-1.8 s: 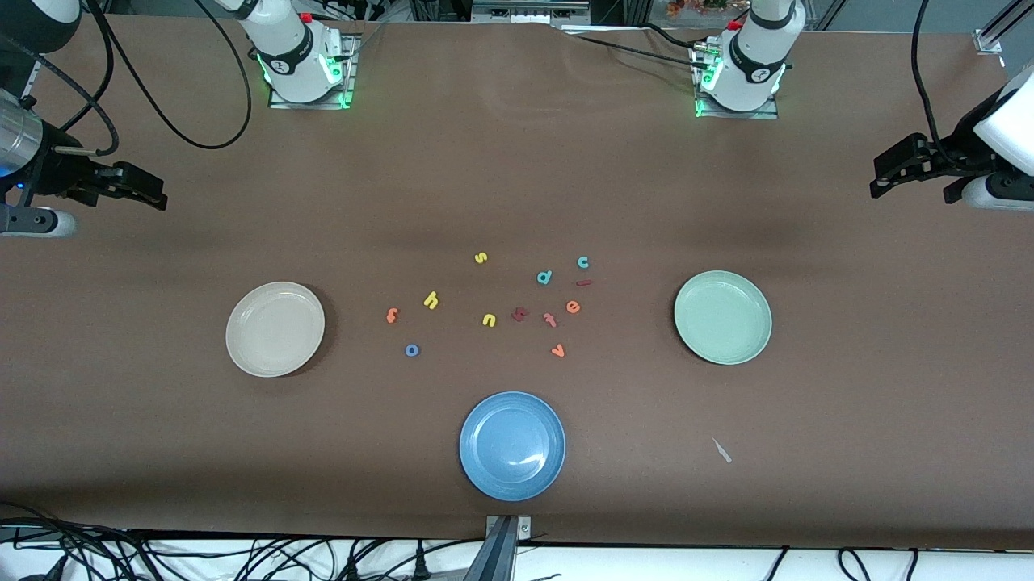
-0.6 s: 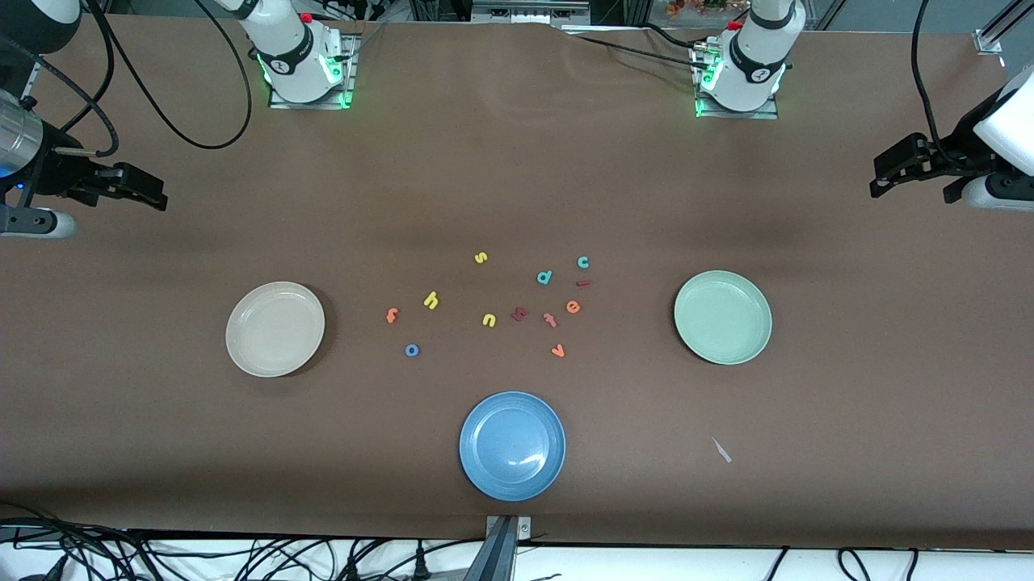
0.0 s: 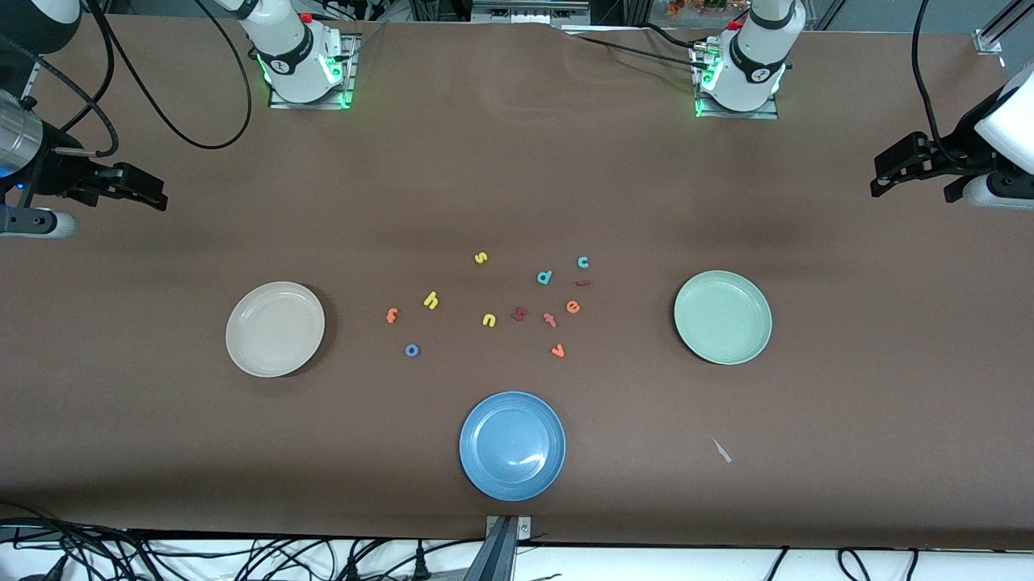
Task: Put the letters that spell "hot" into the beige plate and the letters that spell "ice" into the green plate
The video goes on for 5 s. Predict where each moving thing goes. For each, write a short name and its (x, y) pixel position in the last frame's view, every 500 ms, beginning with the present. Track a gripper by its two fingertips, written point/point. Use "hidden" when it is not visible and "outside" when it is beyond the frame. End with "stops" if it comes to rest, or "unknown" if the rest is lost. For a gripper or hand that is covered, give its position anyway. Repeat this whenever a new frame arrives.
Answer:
robot's left gripper: (874, 189)/(941, 194) (875, 189)/(942, 194) (875, 189)/(943, 194) (877, 189)/(944, 194) (888, 194)/(955, 196) (894, 197)/(961, 198) (893, 192)/(961, 193) (889, 185)/(958, 188) (881, 182)/(950, 185) stops

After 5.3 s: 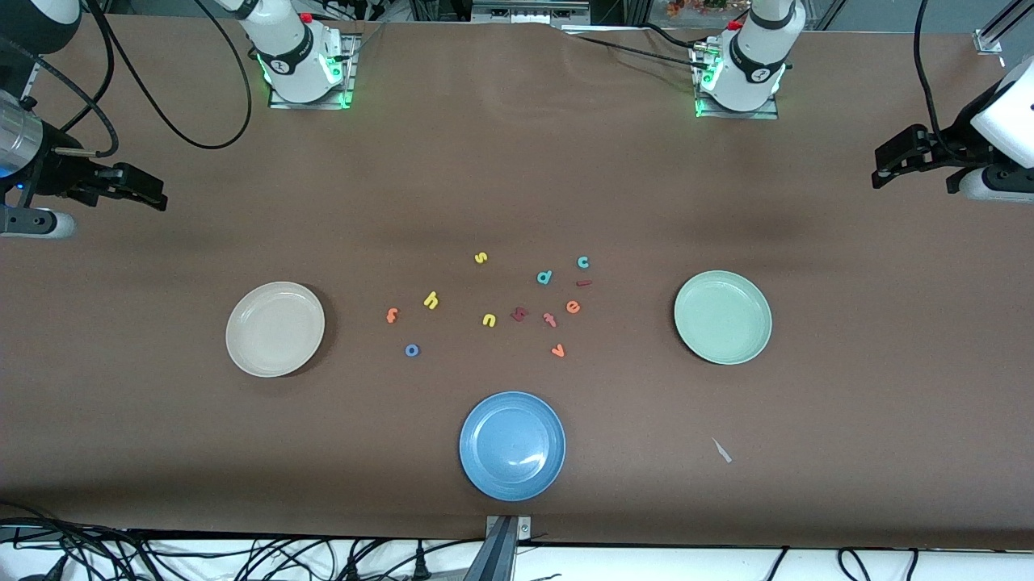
robot's left gripper: (875, 181)/(944, 185) (856, 183)/(924, 190) (826, 193)/(890, 202) (761, 214)/(818, 228) (684, 227)/(732, 246) (615, 242)/(663, 251) (566, 258)/(605, 257) (566, 258)/(595, 256) stops
robot's right gripper: (100, 201)/(163, 205) (100, 201)/(163, 205) (107, 201)/(169, 204) (128, 208)/(189, 209) (211, 245)/(263, 248) (309, 273)/(354, 284) (362, 294)/(401, 310) (372, 305)/(409, 322) (374, 307)/(407, 321) (380, 311)/(400, 320) (386, 314)/(394, 317)

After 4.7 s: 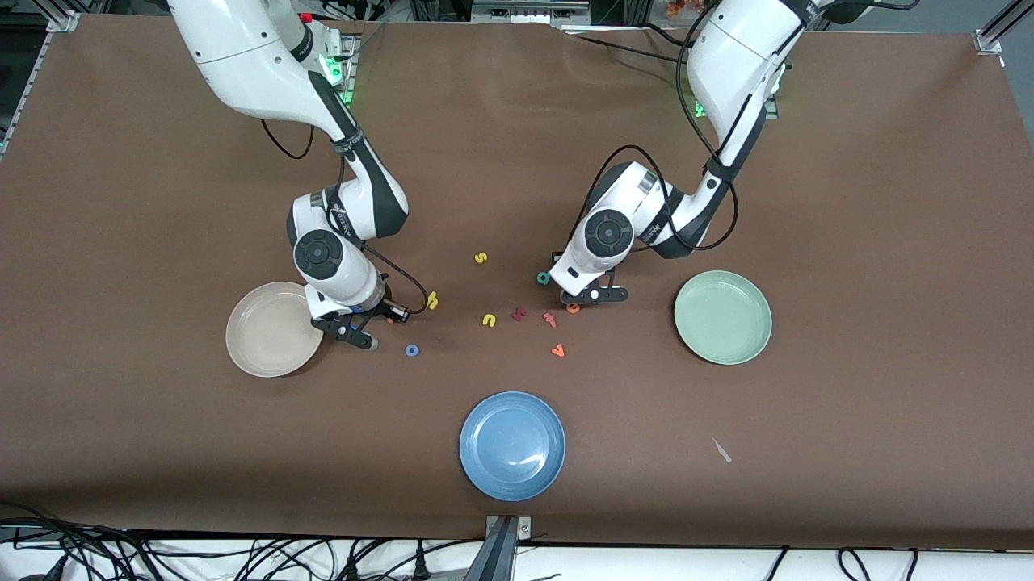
orange letter t: (393, 315) (393, 315) hidden hidden (302, 332) hidden (302, 332) stops
robot's left gripper: (571, 262)/(592, 261) (573, 262)/(587, 262) (575, 263)/(584, 263) (601, 271)/(611, 271) (674, 300)/(683, 303) (724, 308)/(734, 311) (723, 296)/(732, 300) (718, 296)/(735, 303) (712, 295)/(755, 311) (675, 289)/(717, 310) (631, 266)/(666, 295)
robot's right gripper: (384, 312)/(397, 318) (387, 315)/(394, 318) (327, 323)/(336, 324) (283, 326)/(296, 326) (312, 322)/(355, 321) (369, 301)/(409, 311) (406, 291)/(441, 310) (408, 292)/(442, 310) (417, 293)/(442, 307) (425, 300)/(437, 308) (428, 304)/(437, 310)

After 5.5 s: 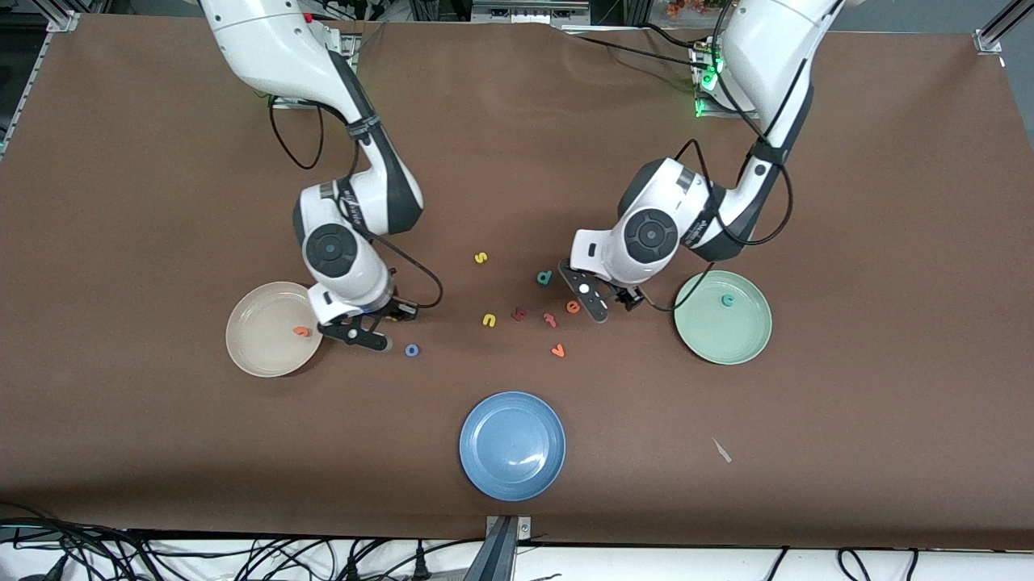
robot's left gripper: (593, 259)/(618, 295) (581, 263)/(595, 295) (587, 271)/(594, 293) (583, 270)/(588, 287) (582, 279)/(583, 282) (593, 282)/(594, 285) (673, 314)/(674, 317) (700, 315)/(701, 318) (704, 303)/(705, 307) (709, 293)/(717, 324) (699, 287)/(716, 329)
robot's right gripper: (386, 314)/(397, 317) (315, 320)/(328, 320) (274, 327)/(287, 325) (311, 326)/(346, 318) (357, 335)/(399, 319) (386, 348)/(425, 330) (395, 352)/(432, 333) (400, 352)/(427, 338) (404, 352)/(423, 342) stops

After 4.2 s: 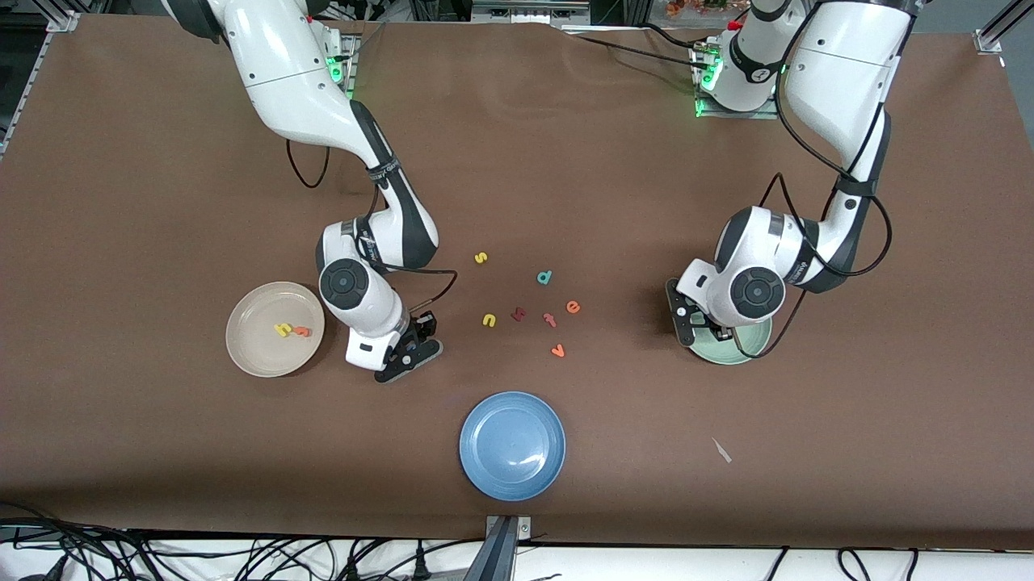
robot's left gripper: (705, 299)/(708, 314) (708, 285)/(719, 327) (679, 285)/(702, 324) (637, 285)/(670, 316) (585, 294)/(617, 318) (570, 293)/(595, 311) (561, 294)/(585, 311) (563, 294)/(583, 310) (570, 302)/(579, 309) (596, 312)/(606, 319) (673, 320)/(683, 329)
robot's right gripper: (405, 353)/(424, 342) (404, 353)/(420, 344) (406, 353)/(417, 346) (405, 350)/(416, 344) (358, 339)/(369, 332) (291, 328)/(304, 324) (265, 328)/(297, 321) (288, 322)/(334, 317) (297, 320)/(343, 320) stops

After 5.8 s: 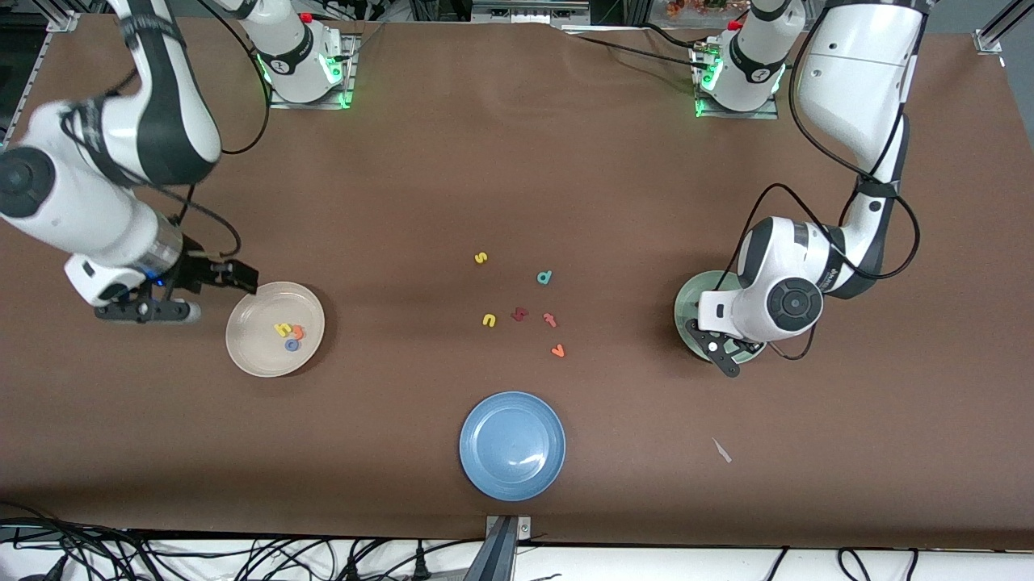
robot's left gripper: (714, 319)/(723, 329) (721, 317)/(735, 332) (729, 304)/(761, 339) (766, 308)/(808, 346) (812, 308)/(866, 337) (818, 284)/(874, 298) (850, 238)/(912, 245) (864, 225)/(928, 230) (843, 224)/(906, 230) (856, 203)/(921, 208) (853, 203)/(916, 208)
robot's right gripper: (200, 286)/(251, 287) (151, 209)/(210, 209) (122, 200)/(183, 202) (116, 208)/(180, 206) (115, 190)/(179, 189) (96, 188)/(161, 189) (100, 188)/(164, 189) stops

